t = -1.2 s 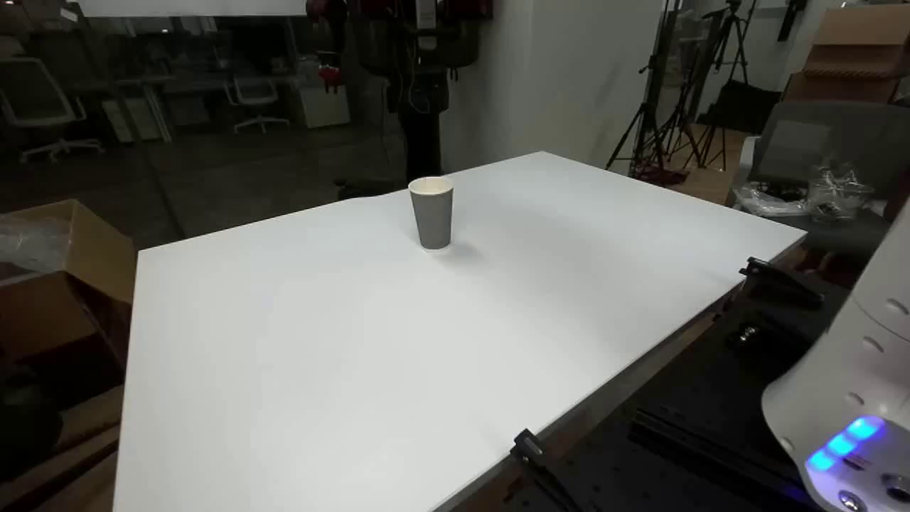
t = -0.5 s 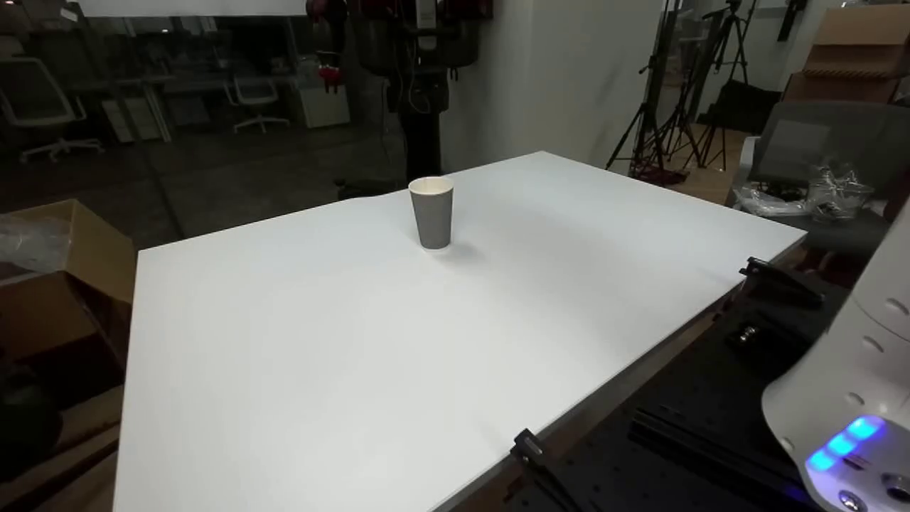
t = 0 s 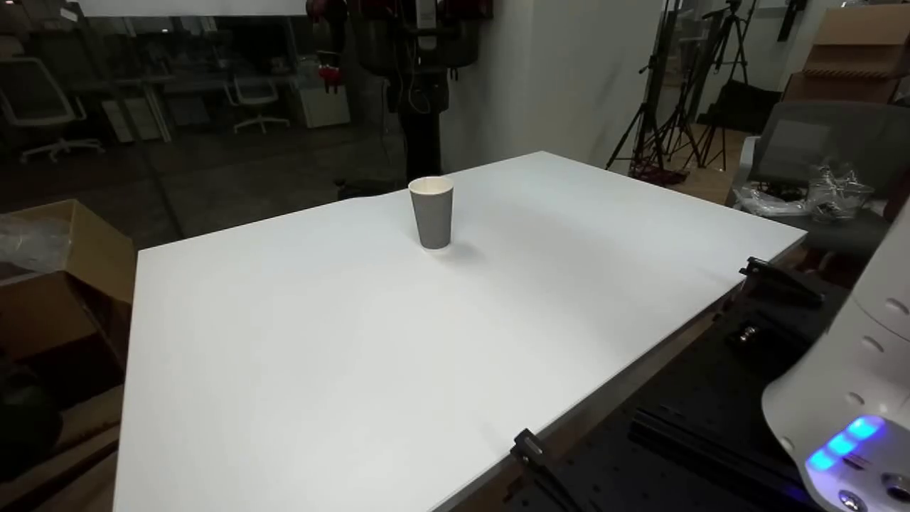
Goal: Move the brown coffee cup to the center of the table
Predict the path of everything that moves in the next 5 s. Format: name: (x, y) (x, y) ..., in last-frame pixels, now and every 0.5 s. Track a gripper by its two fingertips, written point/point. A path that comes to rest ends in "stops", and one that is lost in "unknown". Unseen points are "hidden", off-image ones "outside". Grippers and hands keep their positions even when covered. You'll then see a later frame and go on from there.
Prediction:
gripper: outside outside (501, 59)/(454, 49) (506, 72)/(461, 68) (502, 105)/(459, 109) (471, 137)/(433, 147) (450, 151)/(413, 162) (447, 155)/(410, 166) (448, 160)/(411, 171) (450, 165)/(413, 176) (457, 185)/(420, 196)

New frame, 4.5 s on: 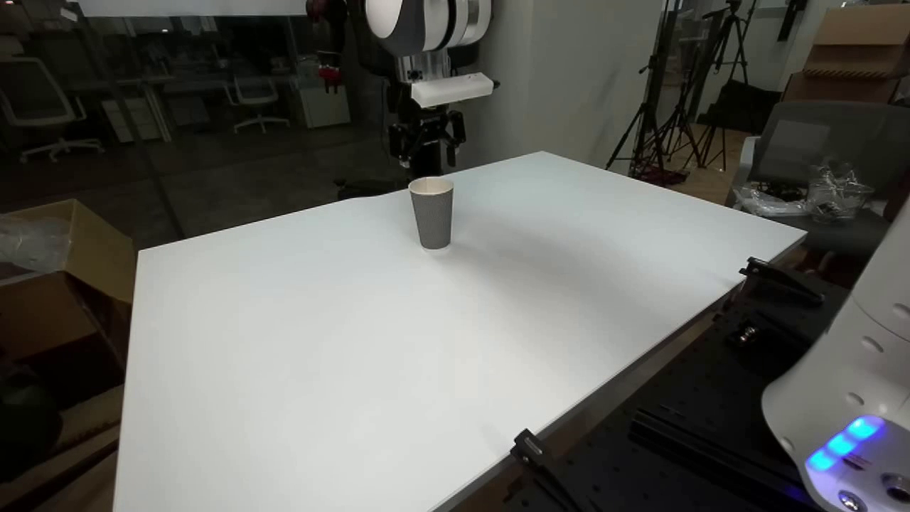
gray-brown paper coffee cup: (432, 212) (432, 212) (432, 212) (431, 212) (427, 212) (426, 212) (425, 213) (436, 223) (457, 236) (471, 237) (473, 235)
gripper: (450, 166)/(413, 177) (457, 185)/(421, 197) (459, 189)/(433, 197) (450, 194)/(443, 196) (443, 194)/(441, 194) (441, 195)/(439, 196) (441, 195)/(439, 196) (448, 201)/(447, 201) (479, 220)/(478, 221) (490, 217)/(488, 217) (491, 217)/(489, 217)

